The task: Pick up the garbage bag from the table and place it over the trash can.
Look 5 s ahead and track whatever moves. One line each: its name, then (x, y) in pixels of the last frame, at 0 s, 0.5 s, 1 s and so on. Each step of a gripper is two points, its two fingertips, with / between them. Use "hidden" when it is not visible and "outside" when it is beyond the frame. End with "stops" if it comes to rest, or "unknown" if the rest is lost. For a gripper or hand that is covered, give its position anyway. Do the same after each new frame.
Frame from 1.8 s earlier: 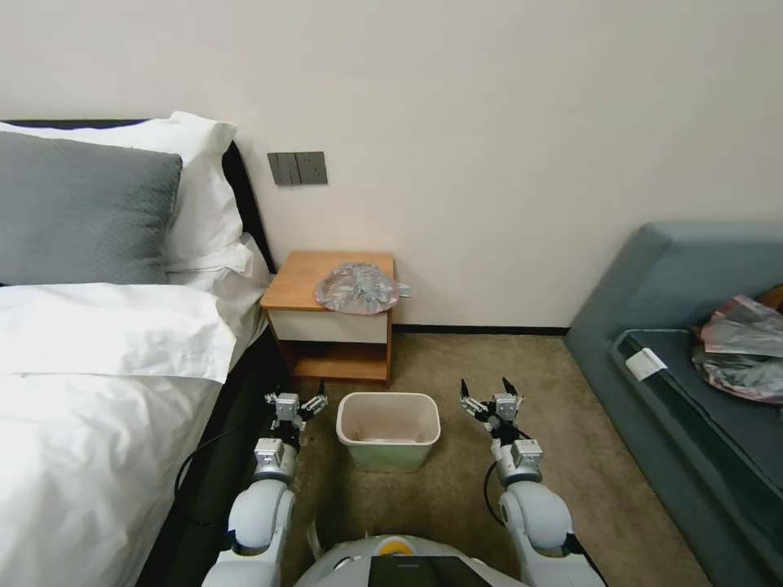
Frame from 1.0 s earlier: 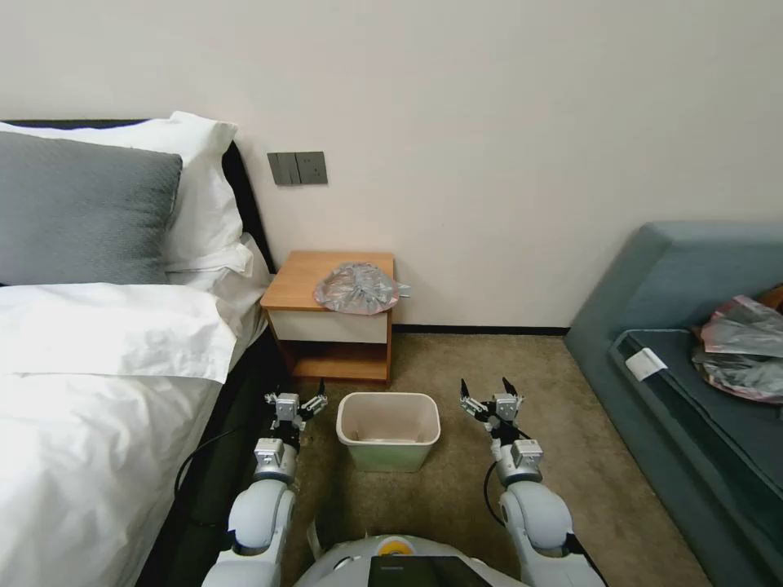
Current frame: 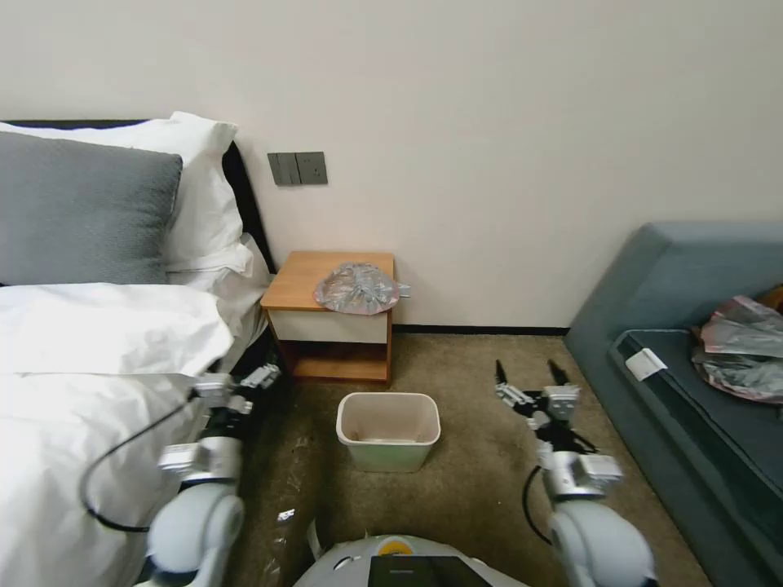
gray garbage bag: (360, 287) (360, 287) (360, 287) (360, 287) (360, 287) (360, 287) (360, 287) (360, 287) (360, 287) (359, 287) (357, 304)
robot's left gripper: (219, 344)/(270, 339) (232, 342)/(281, 336) (277, 364)/(317, 362) (267, 369)/(309, 366) (266, 374)/(307, 369) (266, 376)/(306, 371) (263, 377)/(304, 372) (267, 377)/(307, 373) (270, 377)/(310, 372) (270, 376)/(310, 371) (262, 374)/(302, 368)
robot's right gripper: (551, 361)/(499, 361) (561, 332)/(502, 342) (532, 312)/(484, 335) (475, 289)/(443, 317) (437, 281)/(419, 310) (414, 280)/(405, 308) (415, 277)/(408, 304) (407, 278)/(402, 298) (403, 285)/(402, 289) (403, 286)/(403, 286) (406, 284)/(406, 284)

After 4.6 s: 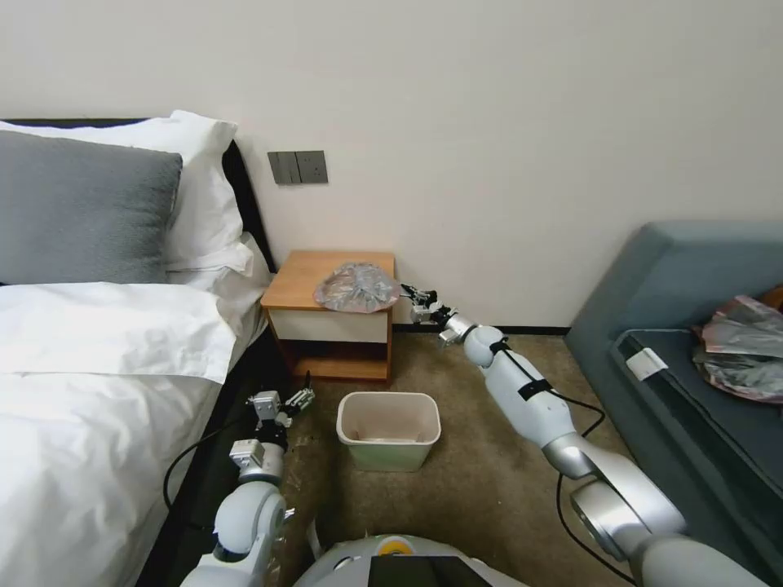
gray garbage bag: (358, 287) (357, 308) (355, 329) (354, 362) (352, 404) (355, 419) (356, 423) stops
robot's left gripper: (269, 376)/(309, 371) (262, 374)/(302, 368) (232, 361)/(274, 351) (231, 363)/(273, 352) (234, 363)/(276, 353) (241, 362)/(282, 352) (254, 362)/(294, 353) (296, 375)/(334, 373) (328, 389)/(366, 393) (328, 409)/(364, 408) (324, 414)/(359, 412)
robot's right gripper: (402, 286)/(402, 286) (407, 285)/(407, 285) (405, 309)/(405, 310) (402, 358)/(402, 358) (400, 391)/(400, 391) (408, 396)/(405, 401) (429, 387)/(417, 412) (449, 374)/(431, 407) (456, 366)/(435, 399) (460, 365)/(438, 397) (475, 354)/(448, 386)

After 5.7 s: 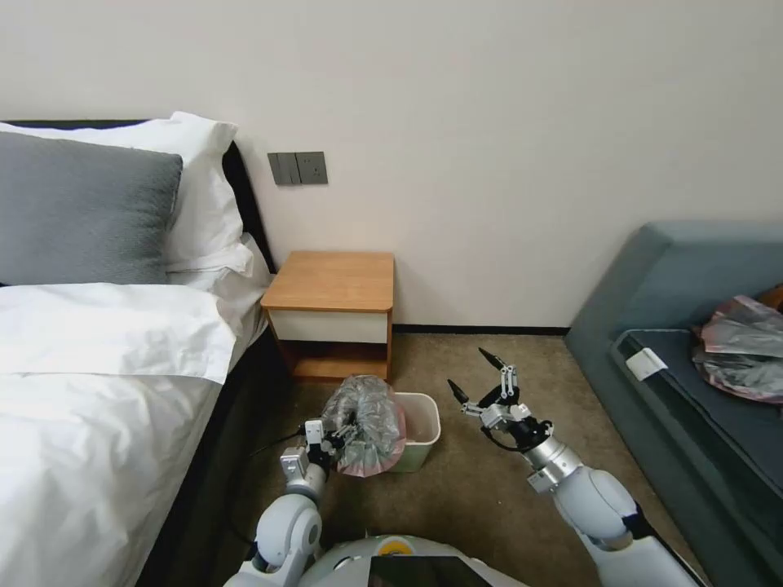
gray garbage bag: (363, 426) (363, 426) (363, 426) (365, 425) (364, 424) (362, 415) (357, 390) (356, 384) stops
light green trash can: (388, 430) (388, 430) (388, 430) (388, 430) (387, 431) (386, 420) (383, 388) (382, 379) stops
robot's left gripper: (322, 418)/(355, 413) (316, 417)/(348, 411) (318, 417)/(352, 412) (326, 418)/(353, 414) (337, 423)/(345, 422) (334, 413)/(338, 412) (326, 378)/(330, 377) (333, 374)/(337, 373) stops
robot's right gripper: (480, 351)/(449, 382) (480, 353)/(449, 384) (479, 353)/(448, 384) (479, 353)/(449, 384) (478, 353)/(447, 384) (481, 345)/(446, 377) (454, 332)/(410, 356) (403, 357)/(366, 371) (401, 359)/(366, 366) (392, 360)/(362, 364) (377, 359)/(365, 362)

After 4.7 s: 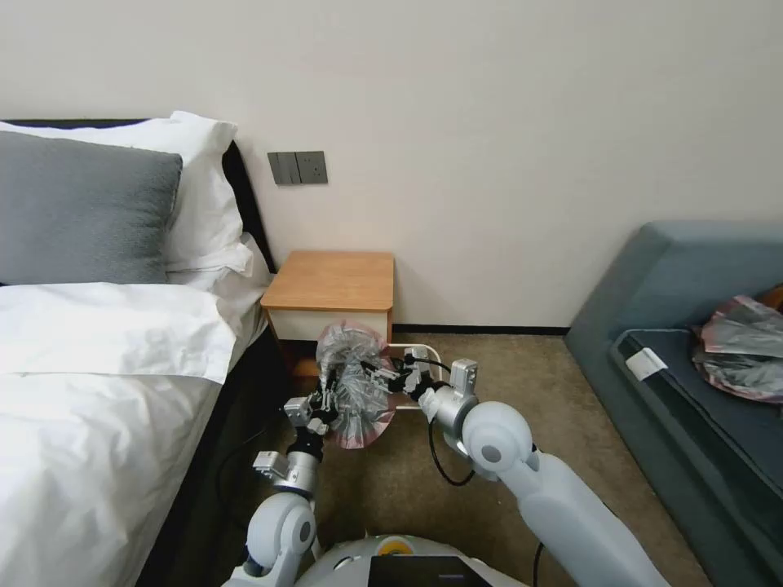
gray garbage bag: (357, 383) (360, 380) (363, 378) (370, 375) (380, 372) (381, 370) (381, 370) (383, 372) (385, 371) (382, 367) (369, 362)
robot's left gripper: (330, 371)/(334, 371) (330, 371)/(334, 370) (328, 374)/(332, 373) (326, 375)/(330, 375) (326, 372)/(329, 371) (326, 368)/(330, 367) (324, 367)/(328, 367) (326, 366)/(330, 365) (330, 366)/(334, 366) (330, 359)/(334, 360) (315, 362)/(319, 362)
robot's right gripper: (385, 359)/(362, 363) (374, 359)/(369, 361) (376, 354)/(376, 354) (411, 337)/(411, 337) (439, 334)/(439, 334) (454, 332)/(441, 339) (465, 309)/(429, 336) (448, 309)/(417, 344) (457, 304)/(427, 336) (467, 306)/(438, 335) (458, 295)/(421, 329)

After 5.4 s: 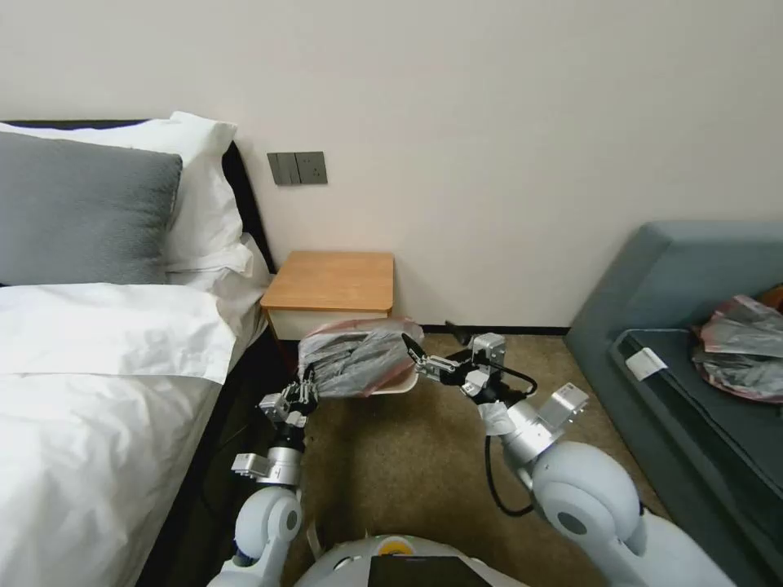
light green trash can: (365, 364) (365, 363) (365, 361) (365, 360) (368, 361) (367, 361) (364, 359) (353, 353) stops
robot's left gripper: (306, 360)/(310, 359) (304, 356)/(308, 355) (305, 355)/(309, 354) (306, 353)/(310, 352) (308, 356)/(312, 355) (308, 357)/(312, 356) (307, 356)/(310, 355) (292, 351)/(295, 349) (287, 352)/(290, 351) (288, 353)/(292, 351) (303, 360)/(306, 358)
robot's right gripper: (445, 325)/(404, 336) (411, 362)/(378, 357) (404, 371)/(371, 361) (405, 372)/(374, 360) (403, 366)/(375, 355) (392, 358)/(381, 354) (387, 356)/(387, 356) (394, 361)/(394, 361) (397, 367)/(397, 367) (403, 371)/(403, 371) (409, 372)/(409, 371)

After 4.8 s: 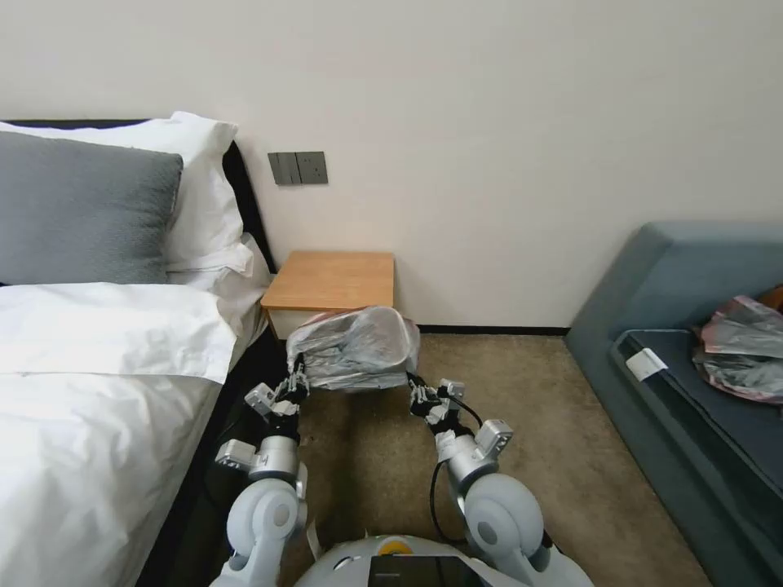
gray garbage bag: (354, 349) (351, 349) (339, 347) (341, 346) (345, 345) (346, 345) (348, 345) (354, 346) (361, 348) (368, 350) (375, 352)
light green trash can: (351, 350) (350, 349) (336, 347) (339, 347) (343, 346) (343, 346) (345, 346) (354, 348) (361, 350) (369, 351) (375, 352)
robot's left gripper: (298, 357)/(301, 355) (294, 358)/(297, 355) (281, 356)/(284, 354) (283, 356)/(286, 354) (287, 355)/(290, 353) (288, 355)/(290, 353) (288, 355)/(290, 353) (294, 356)/(296, 353) (315, 361)/(318, 359) (317, 357)/(319, 355) (327, 359)/(330, 357)
robot's right gripper: (408, 372)/(408, 372) (421, 374)/(412, 374) (447, 352)/(418, 349) (432, 335)/(414, 319) (414, 338)/(398, 322) (409, 335)/(396, 323) (406, 327)/(401, 323) (405, 324)/(405, 324) (414, 327)/(414, 327) (421, 337)/(421, 337) (428, 346)/(428, 346)

